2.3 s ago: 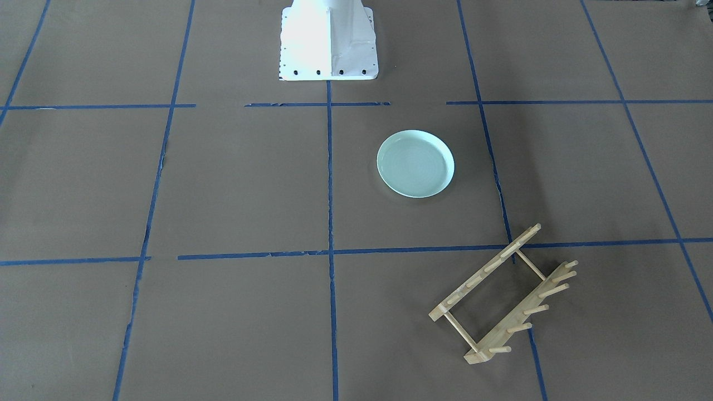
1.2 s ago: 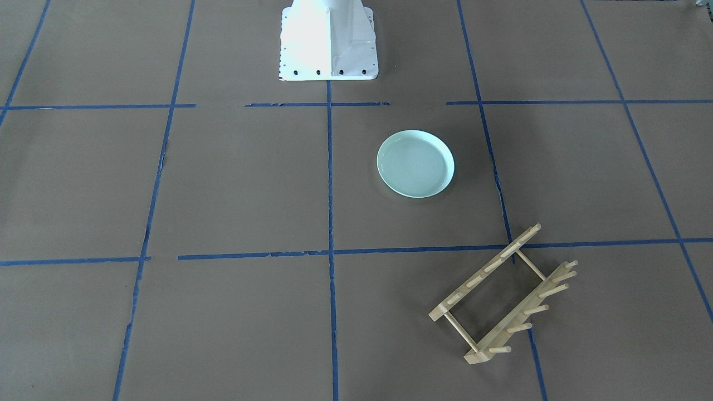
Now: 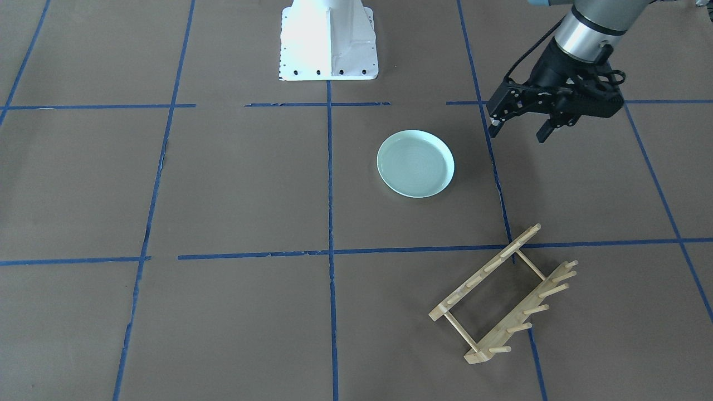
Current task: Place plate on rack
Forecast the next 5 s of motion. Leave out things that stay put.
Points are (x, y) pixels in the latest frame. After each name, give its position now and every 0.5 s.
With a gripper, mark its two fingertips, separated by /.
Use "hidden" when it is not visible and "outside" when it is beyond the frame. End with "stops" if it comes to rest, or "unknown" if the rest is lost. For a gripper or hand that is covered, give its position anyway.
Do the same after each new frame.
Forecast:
pale green plate: (416, 164) (416, 164) (416, 164) (416, 164) (416, 164) (416, 164) (418, 164) (424, 156) (456, 154) (488, 152) (502, 186)
robot's left gripper: (537, 141)/(492, 136) (476, 153)/(433, 152) (430, 163)/(391, 164) (406, 165)/(370, 166) (401, 166)/(367, 167) (394, 168)/(372, 169) (383, 168)/(381, 168) (387, 150)/(385, 150) (422, 134)/(420, 134) (446, 128)/(445, 128) (485, 147)/(484, 146)

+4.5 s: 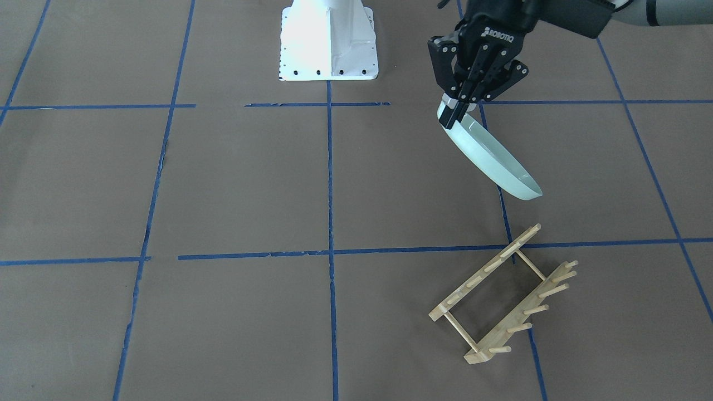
pale green plate: (489, 151) (502, 188) (516, 224) (527, 256) (530, 278) (533, 299) (533, 315) (522, 312) (511, 310) (502, 311) (494, 314)
robot's left gripper: (448, 129)/(447, 129) (487, 148)/(486, 147) (501, 184)/(500, 183) (531, 232)/(531, 231) (540, 266)/(540, 265) (540, 288)/(540, 288) (536, 297)/(536, 297) (520, 296)/(520, 296) (510, 296)/(510, 296) (507, 299)/(507, 299) (510, 301)/(505, 298)

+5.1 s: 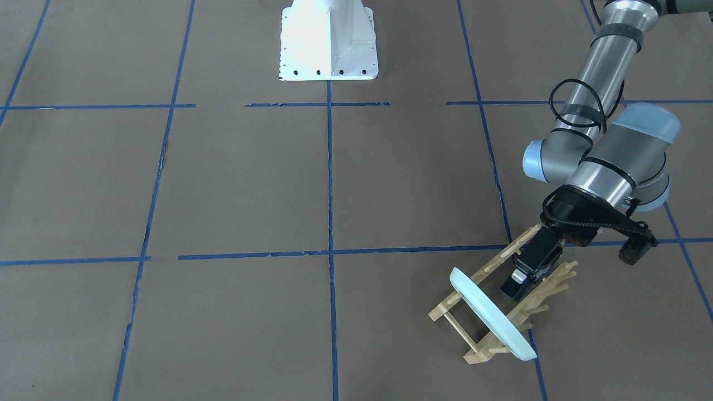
robot's left gripper: (511, 300)/(505, 296) (525, 296)/(514, 288) (583, 263)/(561, 248) (695, 221)/(653, 203) outside outside outside outside stops

